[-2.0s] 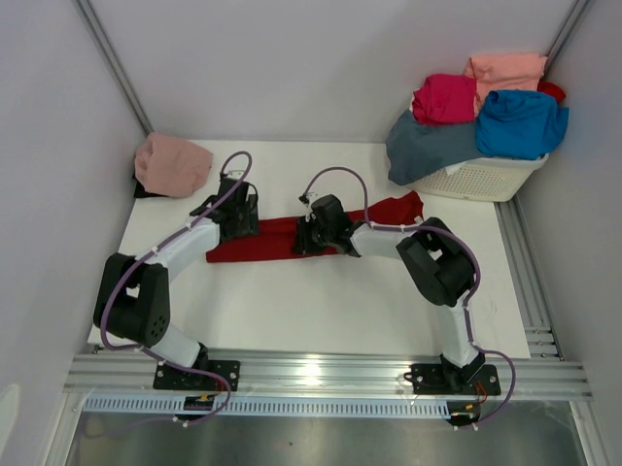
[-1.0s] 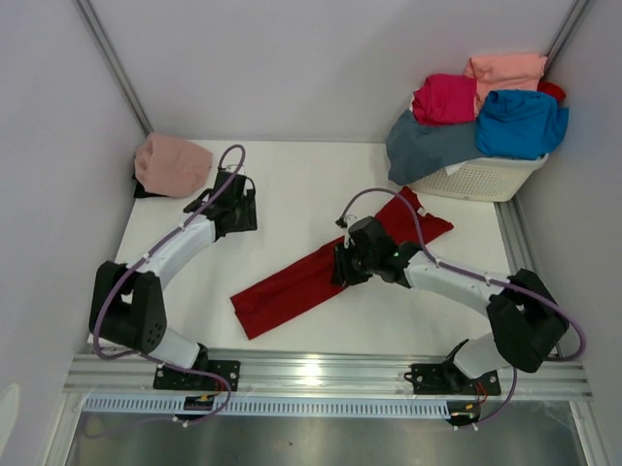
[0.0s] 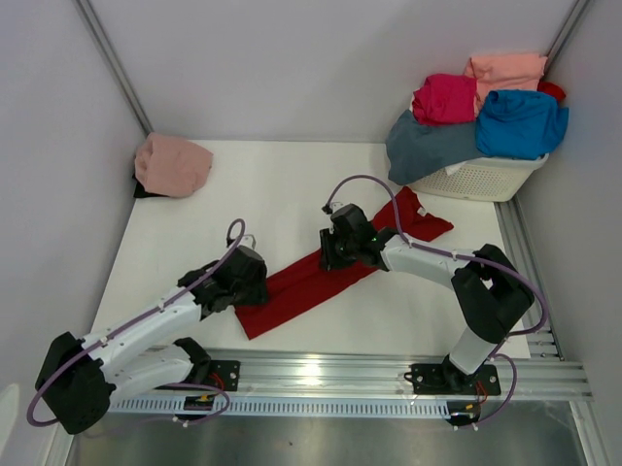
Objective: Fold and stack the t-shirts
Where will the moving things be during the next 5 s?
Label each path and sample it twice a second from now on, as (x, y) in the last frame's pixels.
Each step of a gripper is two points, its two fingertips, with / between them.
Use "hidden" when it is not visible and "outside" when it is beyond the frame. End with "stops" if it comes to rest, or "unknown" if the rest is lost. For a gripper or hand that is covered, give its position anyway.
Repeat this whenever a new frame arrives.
robot's left gripper: (248, 296)/(266, 295) (239, 309)/(255, 308) (245, 300)/(245, 300) (228, 291)/(244, 289) (239, 279)/(252, 277) (263, 293)/(268, 293) (264, 299)/(270, 299) (267, 303)/(272, 303) stops
robot's right gripper: (320, 266)/(326, 264) (325, 274)/(330, 273) (328, 278)/(332, 277) (330, 278)/(334, 277) (327, 274)/(330, 273) (312, 260)/(314, 259) (306, 250)/(308, 250) (314, 237)/(317, 236) (382, 226)/(384, 227) (405, 230)/(408, 231) (431, 227)/(433, 228)

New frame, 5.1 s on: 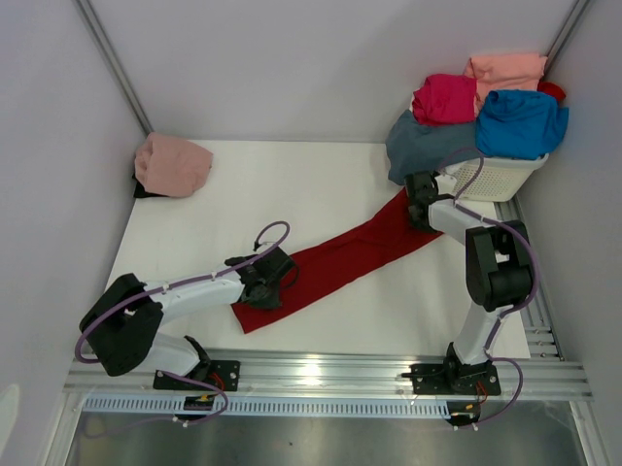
dark red t-shirt: (338, 261) (334, 259) (320, 255) (313, 266) (312, 269) (312, 270) (312, 270) (312, 270) (310, 262) (314, 238) (329, 220)
robot's left gripper: (266, 303)/(271, 303) (265, 303)/(271, 303) (266, 309)/(272, 309) (288, 333)/(295, 335) (303, 340)/(311, 343) (280, 286)/(292, 288) (264, 273)/(280, 274) (277, 276)/(291, 278) (276, 276)/(291, 278) (272, 275)/(287, 277) (268, 275)/(284, 277)
robot's right gripper: (426, 226)/(428, 226) (402, 217)/(404, 218) (378, 205)/(379, 206) (346, 185)/(349, 186) (330, 178)/(334, 179) (338, 144)/(345, 145) (330, 242)/(330, 242) (311, 266)/(311, 266) (311, 286)/(311, 286) (306, 250)/(306, 250) (334, 232)/(334, 232)

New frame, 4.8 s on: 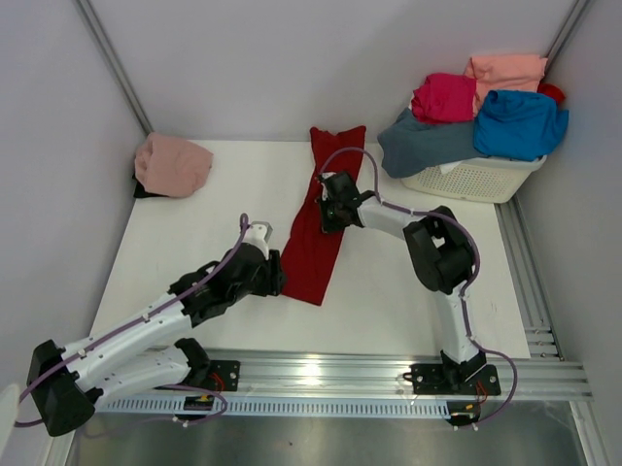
dark red t-shirt: (324, 217) (333, 222) (337, 225) stops
robot's left gripper: (269, 275)/(285, 277) (269, 276)/(285, 278) (273, 278)/(288, 281) (276, 280)/(290, 283) (288, 290)/(311, 295) (294, 296)/(316, 304) (294, 309)/(316, 314) (305, 303)/(328, 307) (315, 304)/(335, 307) (320, 315)/(320, 315) (317, 314)/(317, 314)
robot's right gripper: (322, 231)/(322, 231) (343, 242)/(343, 242) (323, 239)/(324, 238) (323, 286)/(324, 286) (334, 282)/(338, 280) (356, 297)/(371, 295) (360, 309)/(375, 309) (354, 308)/(367, 309) (351, 308)/(357, 308) (352, 303)/(352, 303) (351, 300)/(351, 300)

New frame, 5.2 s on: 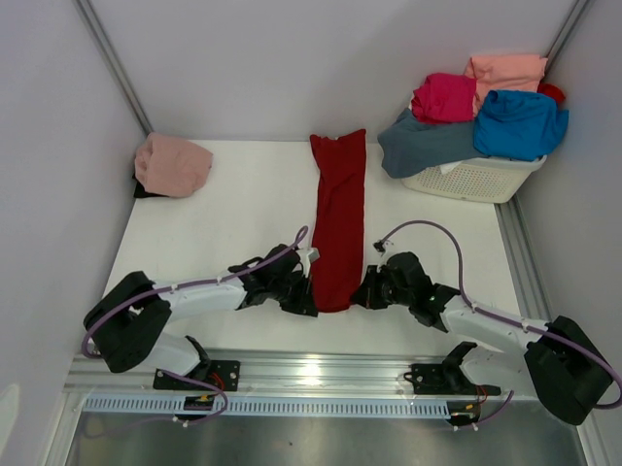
dark red t-shirt: (337, 225) (337, 225) (338, 224) (340, 224) (339, 228) (337, 230) (336, 216) (336, 204) (336, 201) stops
robot's left gripper: (316, 314)/(316, 314) (300, 302)/(325, 308) (305, 301)/(330, 304) (324, 306)/(332, 307) (319, 317)/(319, 317) (317, 314)/(317, 314) (315, 267)/(315, 267) (320, 224)/(320, 224) (326, 212)/(326, 212) (325, 207)/(326, 206) (320, 203)/(333, 198)
robot's right gripper: (351, 297)/(351, 297) (355, 302)/(355, 302) (355, 302)/(355, 302) (356, 301)/(356, 301) (359, 306)/(359, 306) (358, 298)/(358, 298) (358, 262)/(358, 262) (360, 212)/(360, 212) (354, 191)/(354, 191) (357, 192)/(357, 192) (354, 179)/(367, 182)

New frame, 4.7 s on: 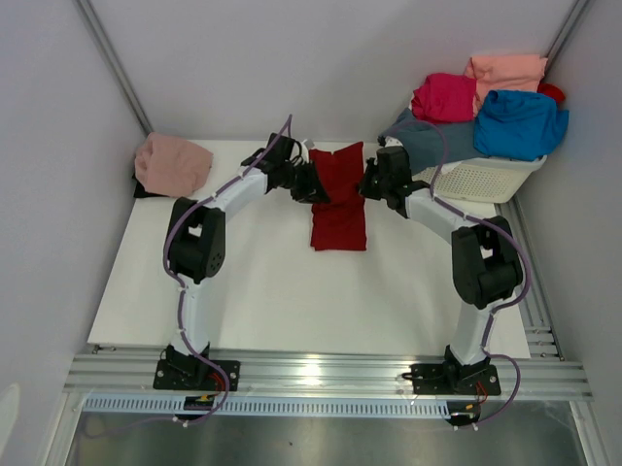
dark red t-shirt: (338, 198) (339, 196) (338, 197) (336, 200) (335, 208) (337, 238) (338, 254) (337, 244) (335, 232) (333, 216) (324, 192)
robot's left gripper: (327, 203)/(329, 202) (316, 203)/(333, 197) (317, 234)/(335, 229) (321, 243)/(339, 238) (329, 268)/(329, 268) (314, 310)/(314, 310) (311, 308)/(311, 308) (315, 287)/(315, 287) (312, 252)/(312, 252) (311, 229)/(311, 229) (303, 202)/(303, 202)
robot's right gripper: (359, 187)/(359, 187) (352, 178)/(372, 182) (359, 204)/(380, 208) (352, 235)/(367, 238) (353, 251)/(353, 251) (357, 287)/(357, 287) (360, 294)/(360, 294) (362, 266)/(362, 266) (360, 236)/(360, 236) (349, 206)/(349, 206) (328, 171)/(328, 171)

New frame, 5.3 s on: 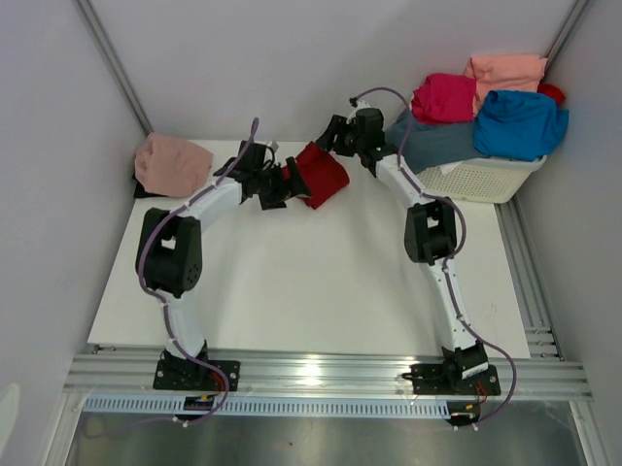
dark red t-shirt: (316, 176) (314, 183) (314, 183) (312, 182) (305, 180) (310, 205) (330, 241) (353, 259) (351, 258) (349, 256) (345, 255)
robot's left gripper: (288, 205)/(310, 196) (278, 212)/(302, 201) (277, 244)/(302, 238) (263, 252)/(290, 249) (261, 253)/(288, 252) (261, 255)/(289, 253) (264, 258)/(291, 257) (272, 267)/(299, 266) stops
robot's right gripper: (317, 145)/(330, 148) (327, 181)/(346, 183) (328, 206)/(350, 206) (321, 199)/(342, 201) (320, 202)/(326, 203) (326, 224)/(326, 224) (374, 273)/(375, 273) (376, 248)/(395, 248) (349, 238)/(362, 238) (340, 233)/(340, 233) (328, 217)/(328, 217)

